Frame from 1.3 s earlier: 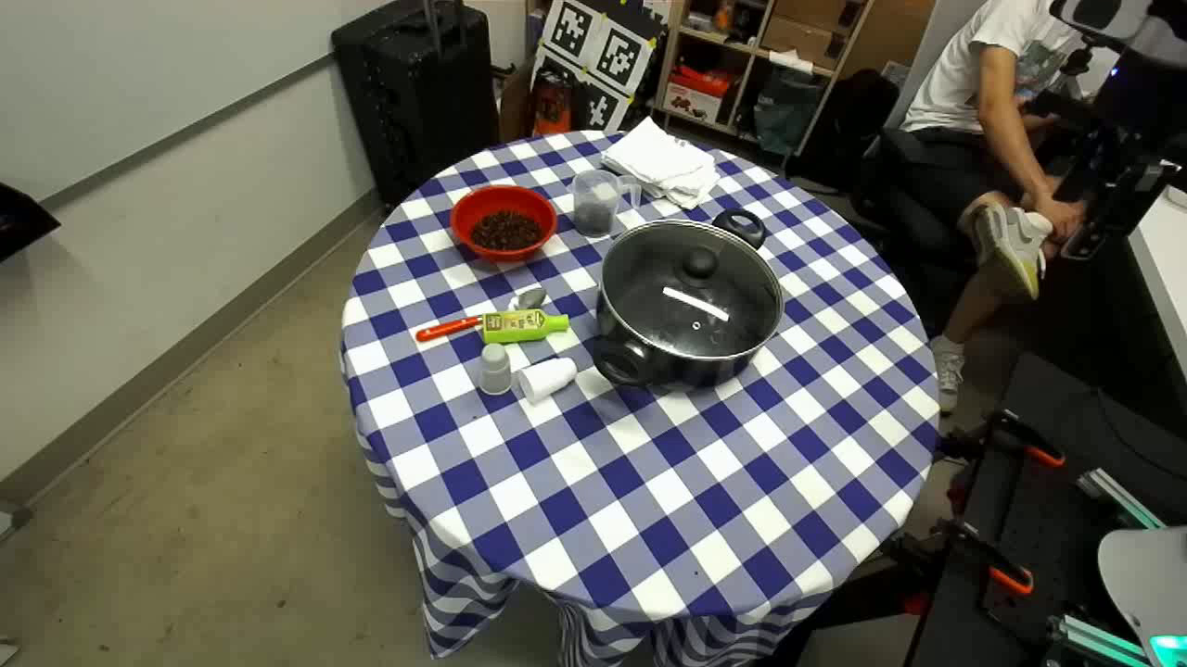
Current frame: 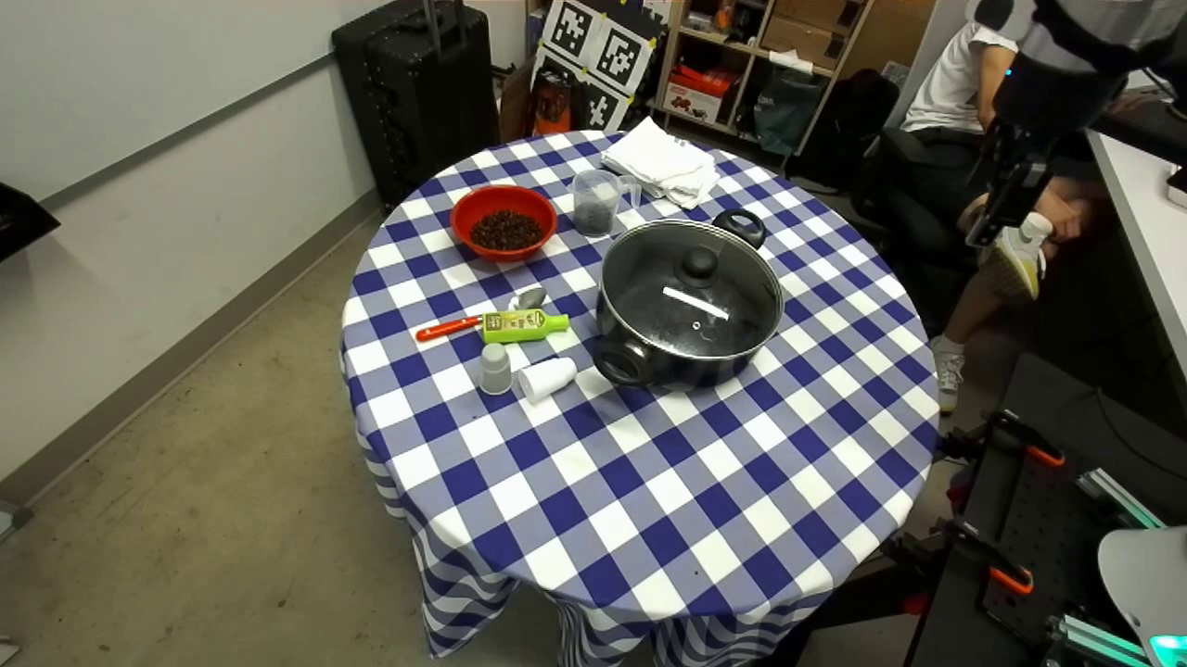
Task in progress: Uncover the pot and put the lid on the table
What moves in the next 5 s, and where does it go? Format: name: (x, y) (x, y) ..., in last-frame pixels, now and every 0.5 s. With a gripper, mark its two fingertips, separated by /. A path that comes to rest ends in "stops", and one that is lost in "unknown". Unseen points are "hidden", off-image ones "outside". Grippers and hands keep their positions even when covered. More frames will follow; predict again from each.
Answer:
glass pot lid with black knob: (692, 289) (692, 289) (692, 289) (692, 289) (692, 289) (692, 289) (693, 287) (699, 273) (705, 258) (760, 256) (872, 269)
gripper: (975, 188)/(975, 240) (882, 153)/(870, 202) (797, 164)/(779, 204) (745, 189)/(726, 227) (727, 218)/(709, 256) (718, 238)/(700, 277) (714, 253)/(694, 291) (706, 254)/(693, 276) (705, 249)/(693, 269) (769, 179)/(759, 198) (913, 188)/(902, 206)

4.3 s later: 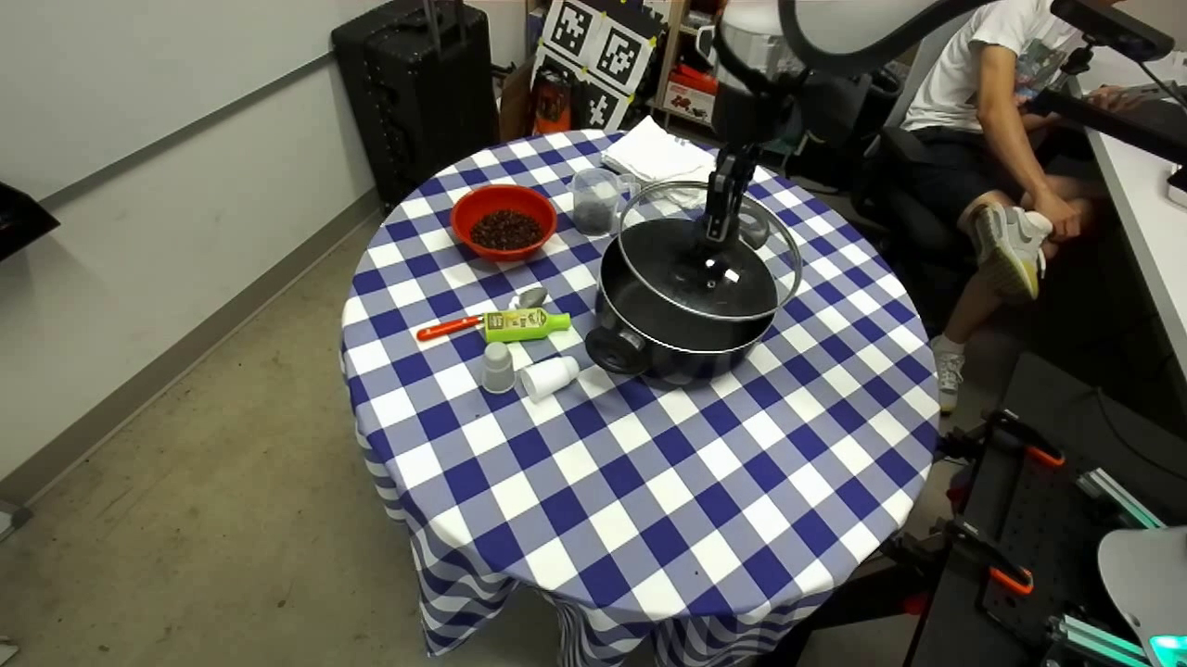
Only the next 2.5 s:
glass pot lid with black knob: (709, 250) (820, 263) (931, 276) (907, 315) (877, 335) (858, 328)
gripper: (726, 220)/(714, 238) (845, 159)/(834, 179) (947, 241)/(934, 258) (931, 295)/(914, 307) (898, 314)/(878, 321) (875, 312)/(854, 317)

